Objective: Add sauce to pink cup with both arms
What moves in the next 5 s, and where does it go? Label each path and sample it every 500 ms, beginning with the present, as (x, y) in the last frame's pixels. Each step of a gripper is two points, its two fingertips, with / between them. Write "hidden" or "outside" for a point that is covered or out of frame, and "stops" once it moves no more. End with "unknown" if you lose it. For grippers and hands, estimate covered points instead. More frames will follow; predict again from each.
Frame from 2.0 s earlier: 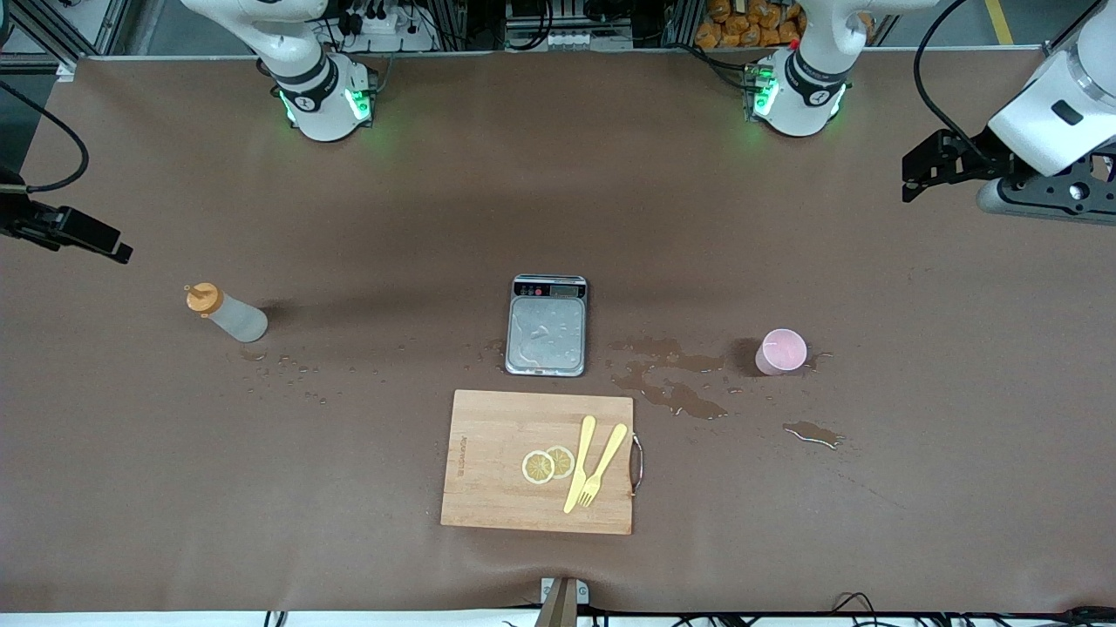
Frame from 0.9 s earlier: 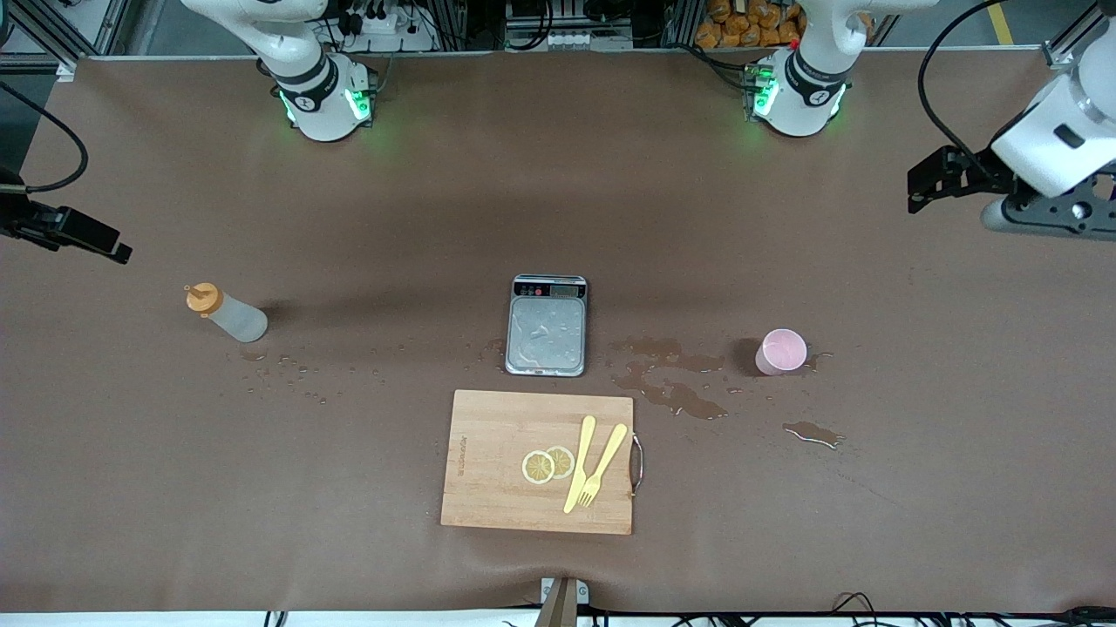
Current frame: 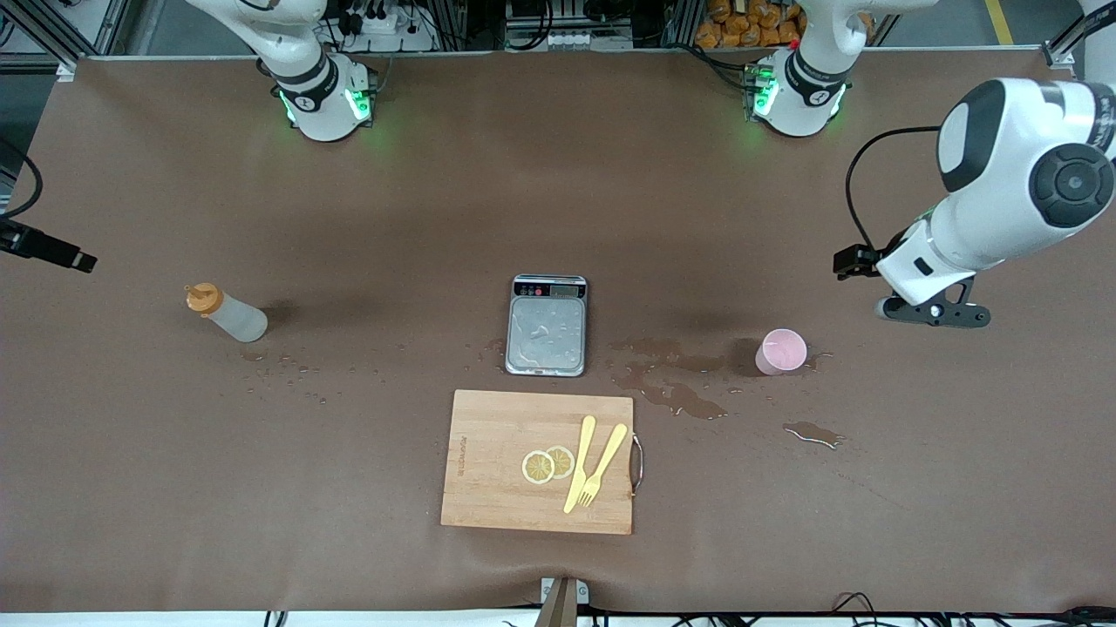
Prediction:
pink cup: (781, 352) (781, 352) (781, 352) (781, 352) (781, 352) (780, 352) (777, 349) (772, 355) (718, 345) (636, 326) (597, 330)
squeeze bottle with orange cap: (230, 313) (230, 313) (230, 313) (230, 313) (230, 313) (230, 313) (230, 313) (230, 313) (232, 315) (235, 320) (235, 336)
robot's left gripper: (842, 275)/(900, 281) (841, 304)/(892, 304) (811, 309)/(859, 310) (798, 332)/(844, 335) (782, 346)/(827, 350) (774, 348)/(814, 353) (783, 352)/(792, 354) (791, 360)/(793, 360) (736, 352)/(738, 352) (635, 321)/(637, 321) (570, 316)/(572, 315)
robot's right gripper: (33, 246)/(90, 265) (39, 243)/(89, 265) (48, 248)/(84, 282) (95, 264)/(103, 305) (138, 280)/(133, 323) (174, 288)/(169, 331) (205, 295)/(202, 338) (222, 297)/(220, 340) (230, 300)/(229, 335) (238, 311)/(238, 330) (242, 323)/(242, 342)

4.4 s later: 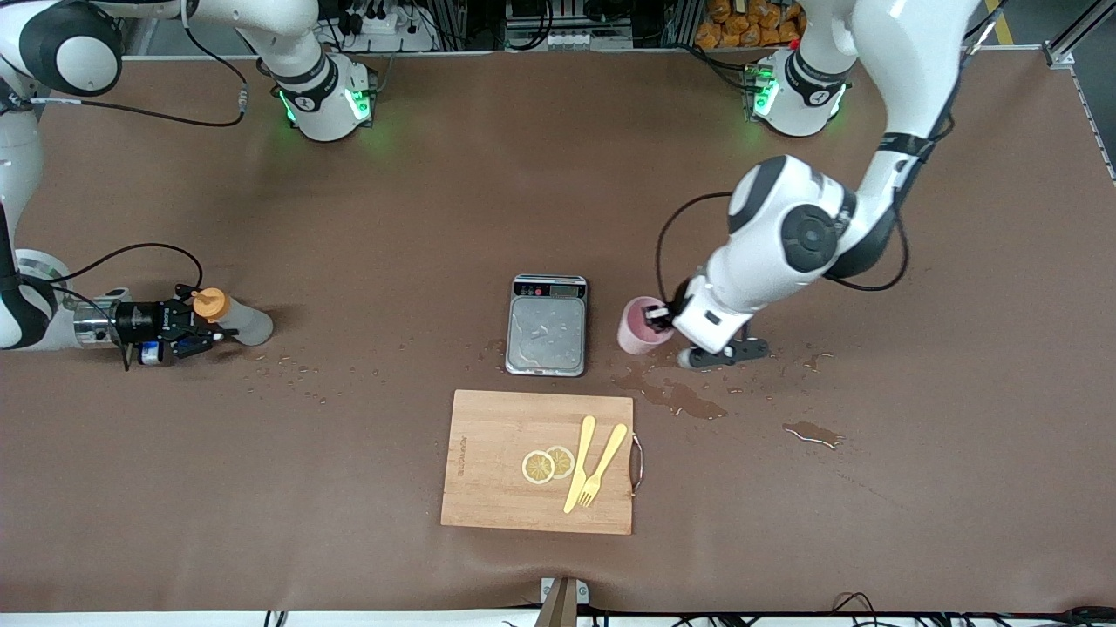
pink cup: (643, 326) (604, 329) (565, 333) (534, 336) stops
squeeze bottle with orange cap: (235, 317) (235, 333) (234, 349) (236, 363) (253, 369) (290, 371) (350, 365) (395, 354) (428, 336) (445, 320) (448, 316)
robot's left gripper: (653, 325)/(655, 325) (576, 314)/(578, 313) (553, 326)/(555, 326) (543, 332)/(562, 328) (536, 336)/(582, 325) (597, 311)/(651, 301) (672, 313)/(728, 307) (728, 297)/(788, 295) (765, 286)/(827, 288) (833, 257)/(901, 267) (880, 236)/(949, 244)
robot's right gripper: (237, 308)/(237, 330) (241, 320)/(241, 339) (240, 336)/(240, 357) (234, 353)/(236, 375) (251, 359)/(254, 381) (281, 360)/(282, 383) (335, 352)/(333, 374) (385, 336)/(381, 359) (413, 319)/(408, 340) (423, 296)/(419, 317) (422, 300)/(418, 320)

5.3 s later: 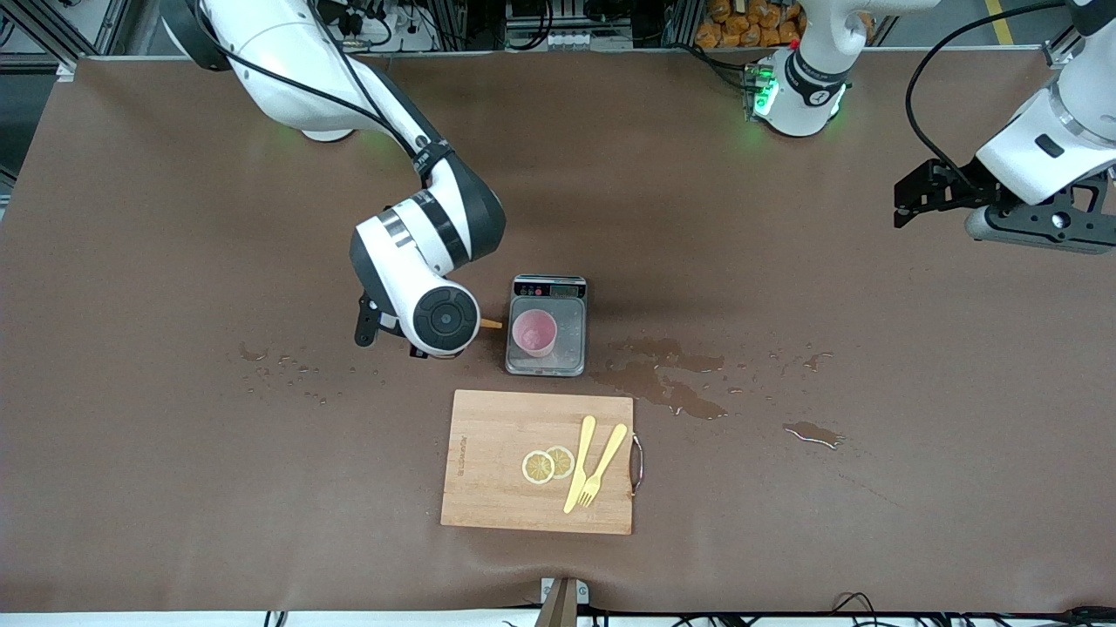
squeeze bottle with orange cap: (448, 319) (436, 325) (422, 331) (384, 340) (325, 348) (271, 338) (233, 322) (227, 314) (238, 316) stops
robot's right gripper: (423, 301)/(419, 321) (424, 302)/(420, 322) (403, 314)/(399, 334) (364, 327)/(365, 349) (319, 337)/(323, 359) (264, 327)/(271, 348) (222, 313)/(228, 332) (225, 306)/(228, 323) (241, 307)/(244, 325) (219, 303)/(224, 345) (136, 290)/(146, 332)

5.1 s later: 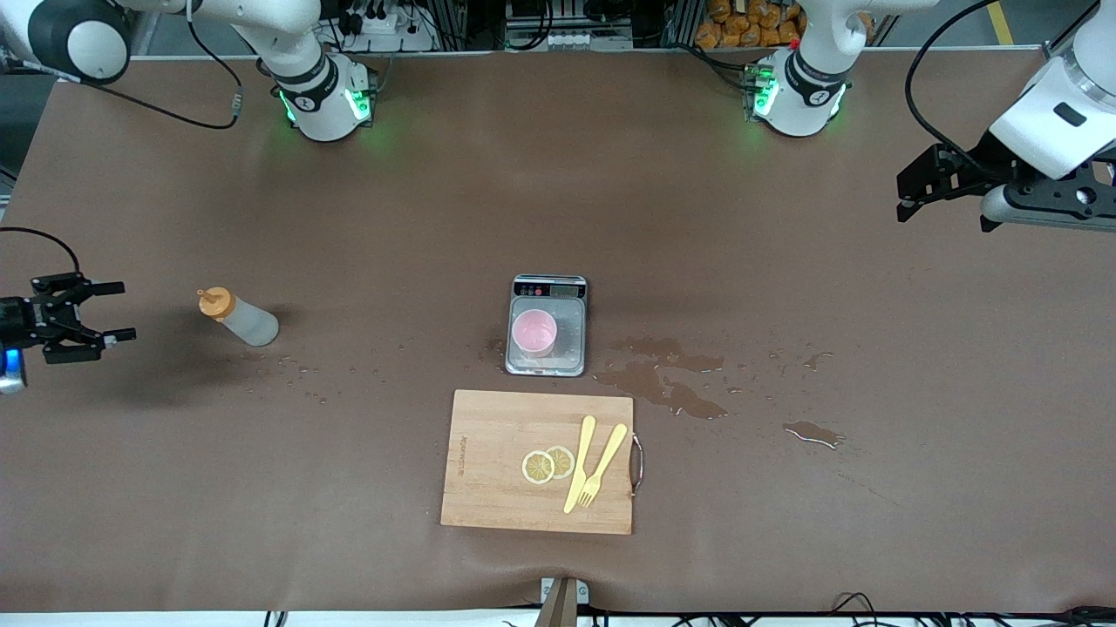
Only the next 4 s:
robot's right gripper: (125, 288)/(136, 331) (150, 281)/(179, 317) (175, 279)/(225, 307) (150, 271)/(212, 288) (76, 234)/(145, 244) (105, 224)/(177, 230) (115, 207)/(188, 212) (90, 210)/(164, 212) (83, 206)/(158, 207)

